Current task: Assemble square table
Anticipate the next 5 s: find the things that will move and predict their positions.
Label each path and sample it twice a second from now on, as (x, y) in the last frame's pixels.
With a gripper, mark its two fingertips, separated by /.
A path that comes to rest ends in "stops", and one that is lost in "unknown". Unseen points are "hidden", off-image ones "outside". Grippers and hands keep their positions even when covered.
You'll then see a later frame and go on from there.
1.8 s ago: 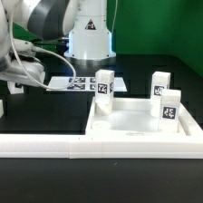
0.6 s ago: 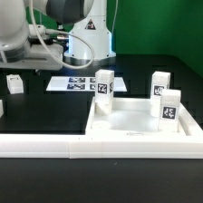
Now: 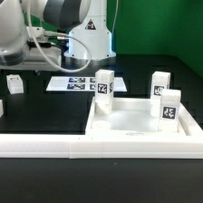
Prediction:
white table leg: (15, 83) (15, 83) (15, 83) (17, 84) (16, 75) (12, 60) (19, 49) (40, 35) (56, 38) (112, 34) (111, 42)
gripper: (5, 73)/(33, 73) (5, 79)/(31, 80) (8, 80)/(28, 81) (12, 80)/(24, 81) (11, 79)/(22, 79) (5, 53)/(18, 53) (16, 45)/(30, 46) (33, 34)/(49, 36) (53, 44)/(69, 45) (103, 33)/(120, 32) (104, 46)/(121, 46)

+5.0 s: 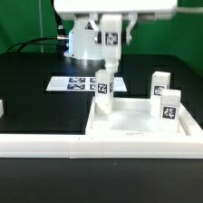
white table leg: (111, 42) (105, 62) (103, 66) (101, 71) (96, 88) (100, 99) (102, 99) (102, 98) (102, 102) (102, 104) (101, 104)
gripper: (104, 46)/(121, 46) (93, 65)/(110, 66) (94, 67)/(112, 67) (89, 74)/(106, 74) (88, 89)/(105, 89) (94, 100)/(111, 101) (93, 97)/(110, 98) (92, 97)/(110, 97) (95, 102)/(112, 102) (93, 103)/(110, 104) (95, 102)/(112, 103)

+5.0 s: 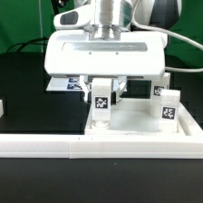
white table leg: (101, 104) (101, 100) (103, 98) (106, 100) (106, 103) (105, 105) (106, 105) (108, 105) stops
white square tabletop with attached legs: (134, 119) (137, 118) (138, 117) (136, 117) (133, 117) (132, 117) stops
gripper: (95, 102)/(112, 103) (95, 97)/(112, 98) (95, 97)/(112, 99) (100, 98)/(117, 99) (101, 102)/(118, 104) (96, 106)/(113, 107) (91, 106)/(119, 108) (86, 106)/(124, 109) (88, 98)/(126, 99) (93, 99)/(129, 100) (92, 99)/(129, 101)

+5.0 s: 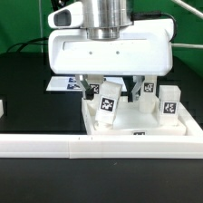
white table leg: (108, 105) (104, 106) (101, 107) (101, 107) (101, 108) (102, 108) (102, 108) (101, 108) (102, 108) (106, 109) (109, 109)
white square tabletop with attached legs: (131, 117) (132, 117) (132, 119) (133, 120) (133, 120) (134, 120) (134, 120) (133, 120) (135, 120) (140, 120) (140, 120)
gripper: (92, 99)/(129, 101) (103, 99)/(118, 101) (106, 101)/(116, 104) (112, 103)/(113, 107) (114, 101)/(115, 110) (106, 95)/(130, 103) (78, 99)/(117, 101) (87, 101)/(110, 102) (93, 104)/(107, 107) (98, 102)/(101, 107) (103, 101)/(101, 108)

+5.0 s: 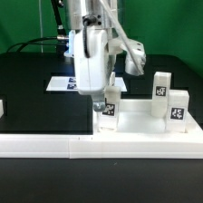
white table leg: (109, 109) (110, 109) (110, 109) (109, 109) (107, 109) (105, 109) (107, 110) (107, 110) (107, 110) (105, 110) (106, 108)
gripper: (103, 101)/(101, 108) (102, 98)/(122, 109) (96, 104)/(133, 109) (104, 105)/(119, 108) (104, 105)/(110, 110) (108, 105)/(103, 111) (107, 102)/(113, 111) (98, 104)/(123, 111) (100, 106)/(120, 110) (106, 105)/(112, 110) (112, 104)/(105, 111)

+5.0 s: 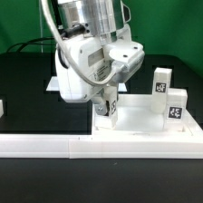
white table leg: (106, 108) (106, 109) (107, 110) (107, 110) (107, 110) (108, 110) (108, 110) stops
gripper: (112, 104)/(105, 111) (115, 101)/(109, 115) (110, 102)/(126, 114) (89, 107)/(122, 113) (99, 108)/(112, 112) (103, 106)/(107, 112) (110, 107)/(102, 113) (112, 107)/(103, 114) (112, 102)/(115, 115) (101, 104)/(130, 113) (107, 107)/(118, 111)

